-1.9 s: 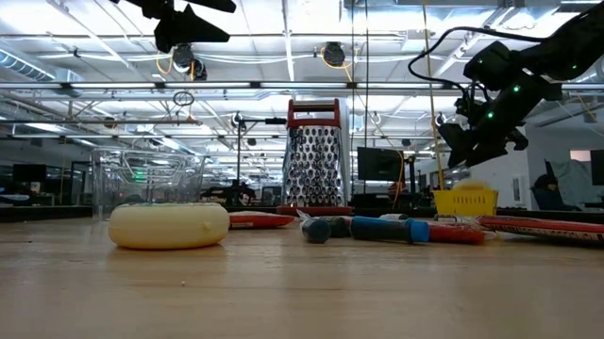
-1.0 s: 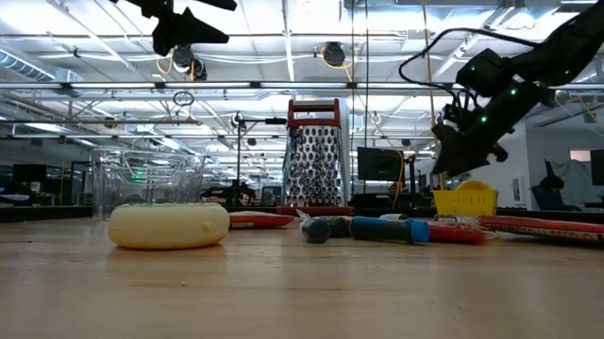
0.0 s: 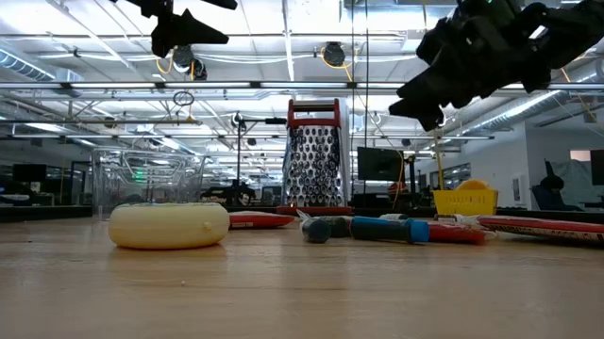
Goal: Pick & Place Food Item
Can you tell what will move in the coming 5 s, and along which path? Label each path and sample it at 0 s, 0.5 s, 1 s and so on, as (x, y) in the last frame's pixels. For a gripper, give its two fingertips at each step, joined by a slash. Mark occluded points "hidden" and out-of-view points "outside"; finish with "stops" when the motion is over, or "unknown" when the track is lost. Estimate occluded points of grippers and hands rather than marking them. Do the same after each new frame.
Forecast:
yellow toy donut: (169, 226) (169, 226) (169, 226) (169, 226) (169, 226) (169, 226) (194, 223) (203, 221) (204, 221) (208, 221) (209, 222)
robot's left gripper: (230, 40)/(238, 8) (230, 40)/(238, 8) (229, 42)/(237, 6) (232, 74)/(235, 33) (182, 177)/(161, 153) (147, 198)/(110, 165) (156, 244)/(129, 246) (197, 197)/(187, 197) (217, 182)/(214, 189) (217, 211)/(212, 216) (221, 243)/(218, 253)
robot's right gripper: (399, 92)/(391, 108) (456, 33)/(438, 55) (497, 27)/(476, 48) (526, 3)/(497, 27) (513, 12)/(485, 34) stops

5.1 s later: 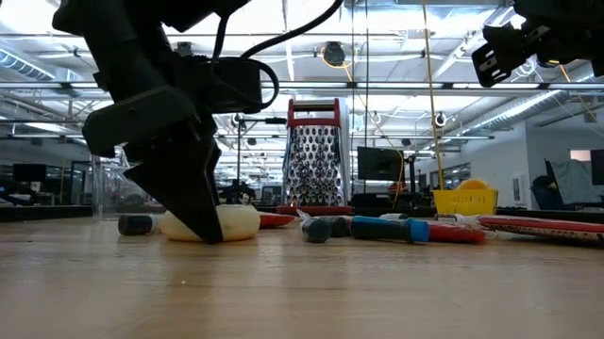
yellow toy donut: (210, 222) (298, 86) (343, 18) (329, 54) (326, 70) (327, 66) (328, 63) (328, 65) (334, 65) (343, 63) (361, 73)
robot's left gripper: (224, 237)/(221, 246) (308, 86)/(311, 79) outside (336, 51)/(337, 43) (337, 60)/(339, 52) (337, 53)/(339, 44) (337, 52)/(339, 43) (337, 53)/(339, 43) (331, 31)/outside outside (236, 15)/outside
robot's right gripper: (512, 9)/(485, 32) (490, 7)/(465, 29) (462, 2)/(437, 18) (395, 32)/(370, 27) (357, 65)/(342, 52) (353, 58)/(341, 47) (362, 60)/(343, 48) (354, 52)/(348, 49) (351, 49)/(350, 48) (350, 57)/(349, 56) (377, 51)/(376, 50)

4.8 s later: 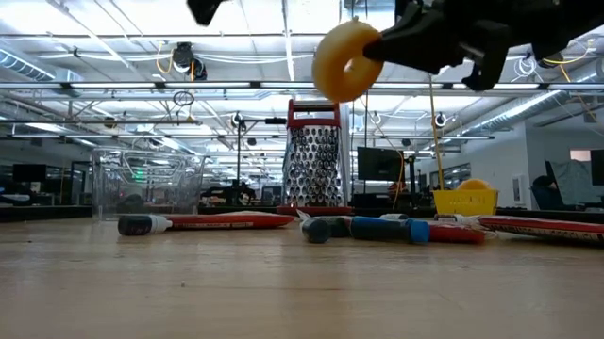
yellow toy donut: (348, 61) (381, 91) (416, 131) (454, 166) (467, 185) (468, 189) (468, 191) (469, 194) stops
robot's left gripper: outside (201, 28)/outside (185, 57)/(171, 22) stops
robot's right gripper: (366, 49)/(365, 48) (393, 80)/(393, 79) (422, 120)/(422, 119) (461, 156)/(461, 154) (476, 179)/(476, 178) (471, 179)/(473, 175) (467, 183)/(474, 173) (466, 182)/(477, 176) (457, 184)/(470, 181) (434, 175)/(445, 177) (417, 163)/(423, 172)

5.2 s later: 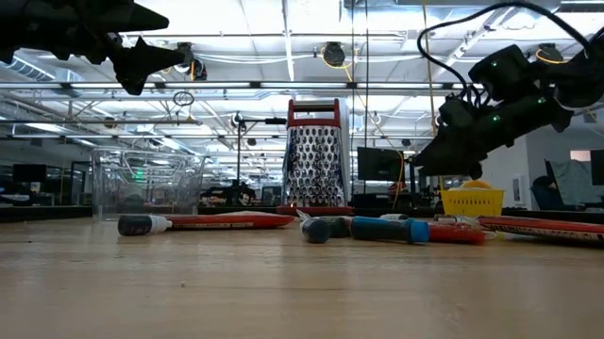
small wrapped candy bar: (451, 219) (451, 219) (451, 219) (451, 219) (451, 219) (452, 219) (439, 203) (412, 140) (416, 113) (421, 93) (421, 90)
robot's left gripper: (186, 56)/(170, 23) (186, 56)/(170, 23) (186, 56)/(170, 23) (186, 56)/(170, 23) (186, 56)/(170, 23) (189, 19)/outside (193, 10)/outside (223, 68)/(223, 32) (285, 65)/(290, 30) (367, 70)/(386, 42) (389, 95)/(412, 75)
robot's right gripper: (415, 161)/(420, 170) (411, 148)/(411, 159) (449, 179)/(440, 186) (466, 217)/(457, 216) (462, 226)/(453, 224) (463, 229)/(458, 228) (444, 205)/(441, 204) (413, 143)/(411, 145) (411, 108)/(408, 110) (420, 95)/(415, 99) (419, 92)/(415, 96)

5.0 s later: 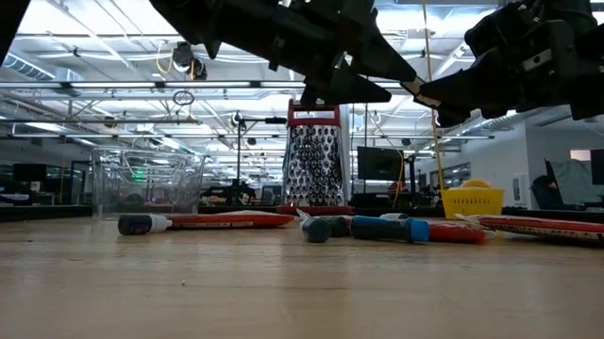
small wrapped candy bar: (421, 90) (421, 91) (421, 92) (421, 93) (420, 95) (412, 67) (390, 16) (364, 2) hidden hidden hidden
robot's left gripper: (389, 95)/(412, 75) (396, 88)/(417, 65) (404, 100)/(426, 77) (403, 97)/(424, 74) (409, 91)/(418, 80) (406, 73)/(412, 67) (383, 10)/(386, 2) outside outside outside outside

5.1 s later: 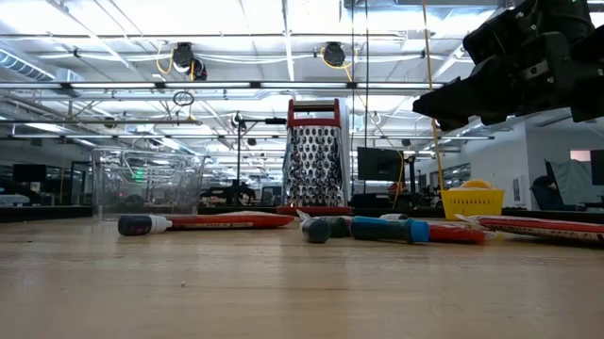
robot's left gripper: outside outside outside outside outside outside (292, 46)/(294, 23) (292, 53)/(295, 31) (291, 56)/(295, 34) (291, 60)/(294, 39) (291, 61)/(294, 39)
robot's right gripper: (421, 100)/(414, 105) (421, 100)/(414, 105) (421, 99)/(414, 104) (417, 102)/(411, 106) (411, 114)/(408, 121) (416, 135)/(411, 147) (409, 184)/(411, 188) (395, 214)/(397, 216) (399, 218)/(401, 219) stops

